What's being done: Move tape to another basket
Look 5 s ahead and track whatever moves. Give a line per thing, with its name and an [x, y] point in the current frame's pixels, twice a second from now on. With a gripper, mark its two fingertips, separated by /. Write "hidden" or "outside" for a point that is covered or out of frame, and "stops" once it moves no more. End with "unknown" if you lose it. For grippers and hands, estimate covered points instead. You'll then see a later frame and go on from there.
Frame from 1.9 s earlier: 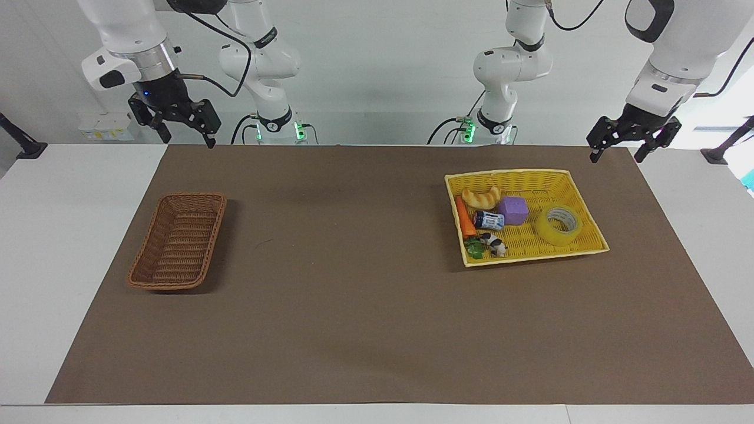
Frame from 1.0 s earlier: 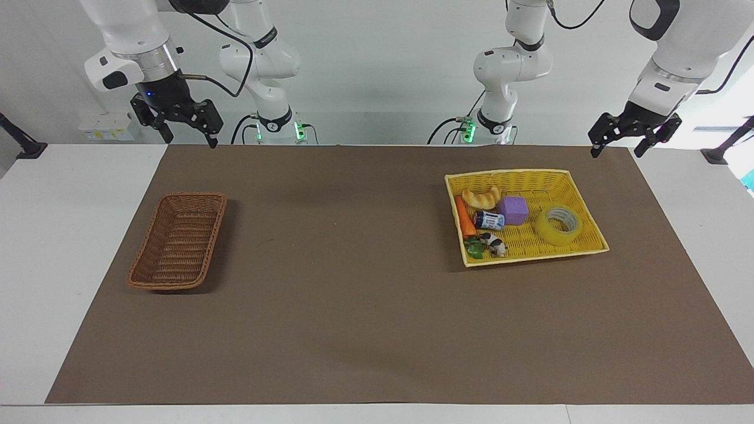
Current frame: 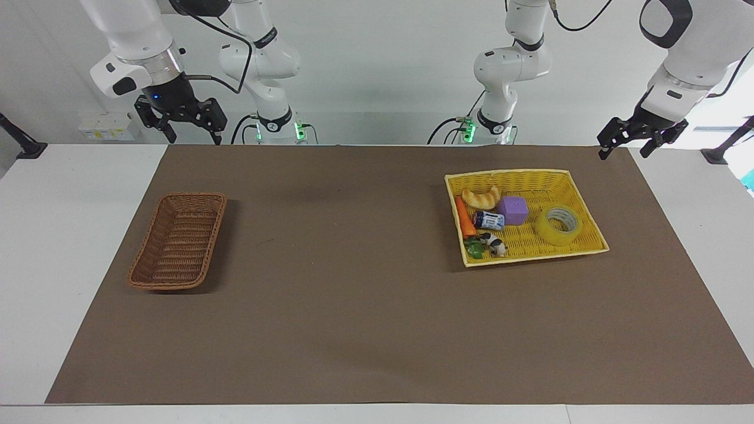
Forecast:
robot's left gripper: [603, 160]/[640, 157] [583, 186]/[616, 183] [563, 202]/[587, 200] [552, 211]/[571, 209] [551, 211]/[571, 208] [553, 212]/[571, 206] [557, 220]/[570, 209] [555, 216]/[558, 212] [566, 208]/[570, 203] [587, 207]/[592, 203] [584, 211]/[591, 209]
robot's right gripper: [178, 140]/[219, 141] [178, 140]/[219, 142] [178, 140]/[219, 142] [178, 140]/[219, 142] [178, 140]/[219, 142] [178, 140]/[219, 142] [178, 140]/[219, 141] [178, 140]/[219, 141] [178, 140]/[219, 141] [185, 140]/[227, 140] [221, 140]/[258, 131]

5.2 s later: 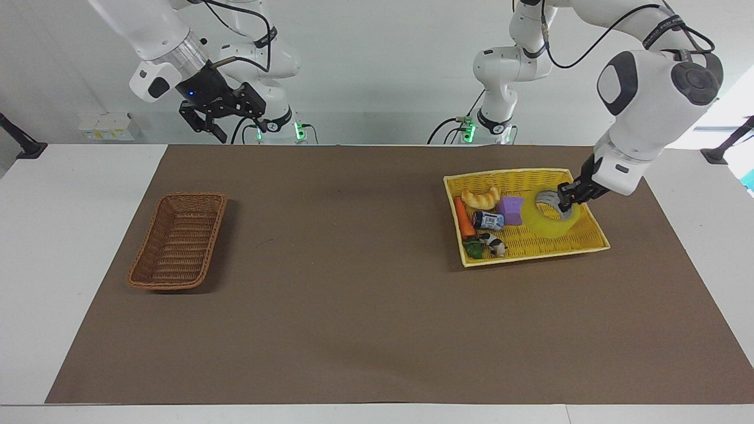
yellow tape roll: [550, 212] [487, 189] [442, 175] [387, 152] [366, 139] [352, 135] [340, 135] [333, 136] [329, 133] [302, 136] [251, 158]
robot's left gripper: [565, 209]/[572, 207] [500, 188]/[509, 188] [434, 170]/[443, 171] [391, 155]/[399, 157] [383, 145]/[392, 148] [364, 139]/[372, 141] [353, 142]/[361, 145] [348, 141]/[357, 144] [346, 115]/[377, 127] [398, 138]/[427, 140] [491, 165]/[524, 165]
robot's right gripper: [230, 139]/[266, 129] [260, 141]/[294, 128] [297, 142]/[328, 129] [316, 145]/[345, 130] [316, 146]/[342, 130] [315, 144]/[341, 128] [318, 142]/[336, 129] [319, 142]/[329, 135] [316, 142]/[316, 142] [286, 143]/[286, 143] [232, 169]/[232, 169]

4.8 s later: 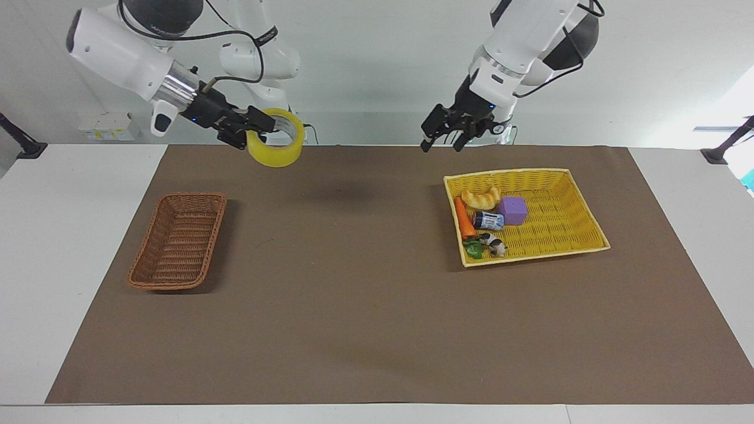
yellow tape roll: [276, 138] [214, 188] [188, 216] [183, 232] [183, 234] [184, 239] [182, 244] stops
robot's left gripper: [454, 157]/[484, 157] [533, 168]/[570, 168] [587, 157]/[628, 158] [593, 158]/[634, 159] stops
robot's right gripper: [246, 152]/[246, 152] [202, 201]/[202, 201] [184, 222]/[184, 222] [180, 237]/[180, 237] [180, 238]/[184, 238] [162, 240]/[181, 237] [141, 239]/[171, 235] [156, 222]/[192, 223] [207, 194]/[243, 200] [223, 172]/[260, 179] [185, 138]/[225, 143]

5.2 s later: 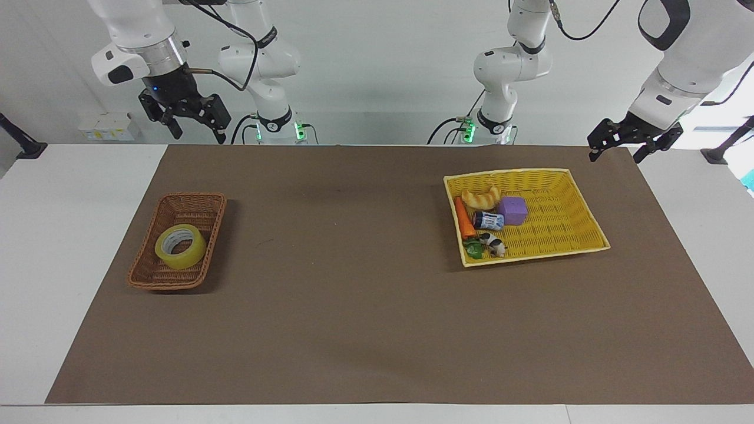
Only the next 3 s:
robot's right gripper: [181, 136]/[221, 140] [160, 138]/[200, 141] [152, 140]/[194, 143] [157, 142]/[199, 144] stops

